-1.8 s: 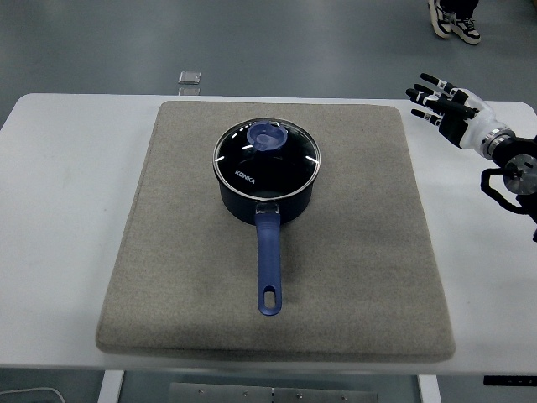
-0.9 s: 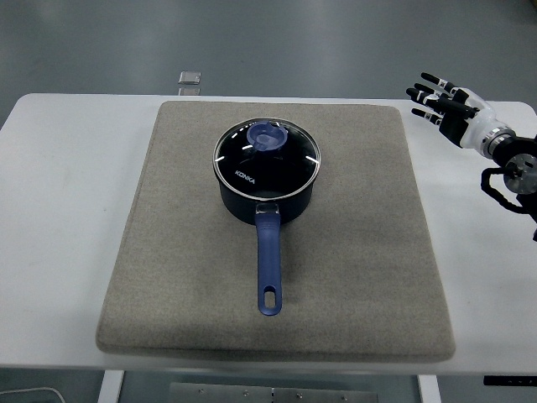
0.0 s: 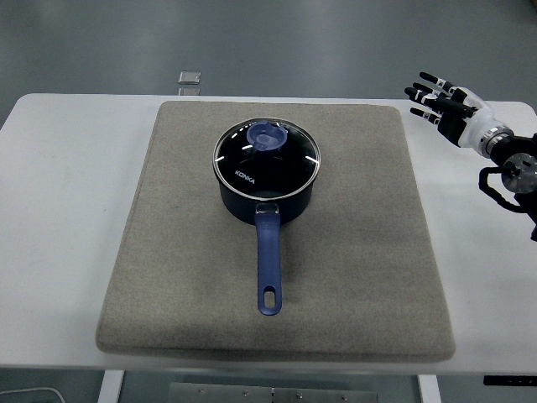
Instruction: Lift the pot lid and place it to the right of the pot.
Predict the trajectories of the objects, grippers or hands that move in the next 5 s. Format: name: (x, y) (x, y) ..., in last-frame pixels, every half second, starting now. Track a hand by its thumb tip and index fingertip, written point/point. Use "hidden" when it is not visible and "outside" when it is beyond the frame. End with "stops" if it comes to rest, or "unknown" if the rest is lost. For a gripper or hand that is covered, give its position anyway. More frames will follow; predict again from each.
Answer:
white and black robot hand: (406, 90)/(420, 75) (405, 91)/(420, 75) (405, 86)/(420, 68) (407, 78)/(422, 60) (412, 74)/(429, 57) (416, 65)/(434, 47) (422, 48)/(440, 27) (419, 28)/(429, 8) (390, 23)/(386, 2) (349, 67)/(323, 26) (314, 108)/(271, 49)

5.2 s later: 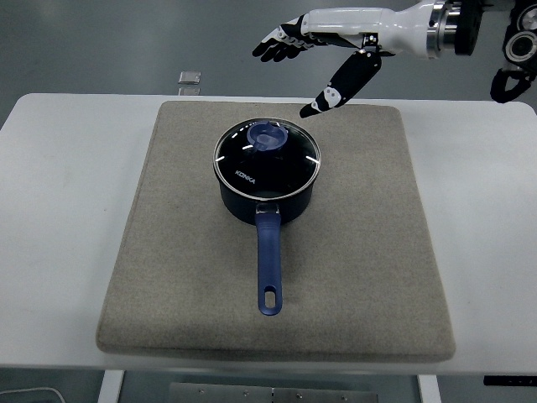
white and black robot hand: (301, 115)/(253, 54) (274, 121)/(219, 62) (264, 140)/(208, 85) (270, 149)/(212, 103) (283, 155)/(221, 116) (283, 157)/(222, 120) (283, 162)/(225, 127) (283, 161)/(228, 124) (284, 158)/(234, 123) (284, 159)/(241, 127) (283, 161)/(242, 131)

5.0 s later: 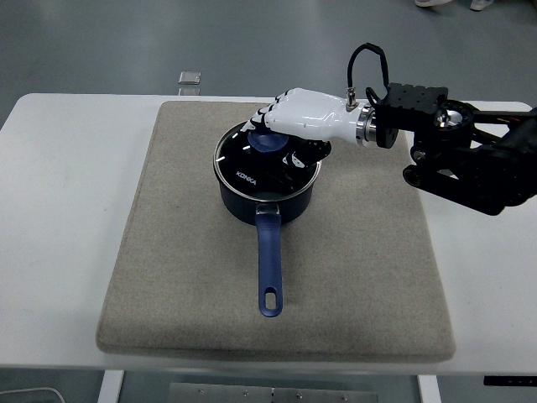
glass lid with blue knob: (268, 160) (264, 164) (265, 164) (270, 158) (276, 135) (303, 101) (332, 80) (361, 81) (385, 105) (394, 143) (397, 168)
white and black robot hand: (284, 160)/(242, 131) (280, 165)/(238, 137) (281, 164)/(239, 137) (285, 158)/(246, 130) (288, 134)/(250, 110) (308, 99)/(280, 76) (336, 78)/(312, 52) (364, 79)/(344, 52) (389, 102)/(367, 78) (399, 138)/(373, 119) (402, 163)/(374, 145)

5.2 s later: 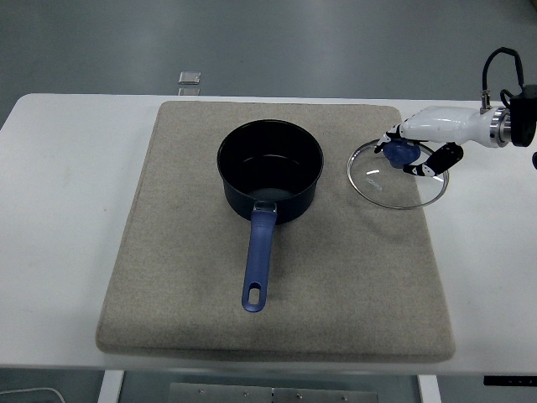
glass lid with blue knob: (399, 173) (388, 193) (381, 199) (375, 200) (369, 197) stops
white and black robot hand: (404, 169)/(375, 151) (395, 188)/(365, 171) (388, 194)/(359, 177) (384, 196)/(350, 171) (381, 176)/(337, 127) (392, 84)/(383, 21) (424, 48)/(443, 0) (424, 40)/(449, 7) (425, 32)/(453, 14) (429, 30)/(456, 22) (404, 53)/(431, 39)

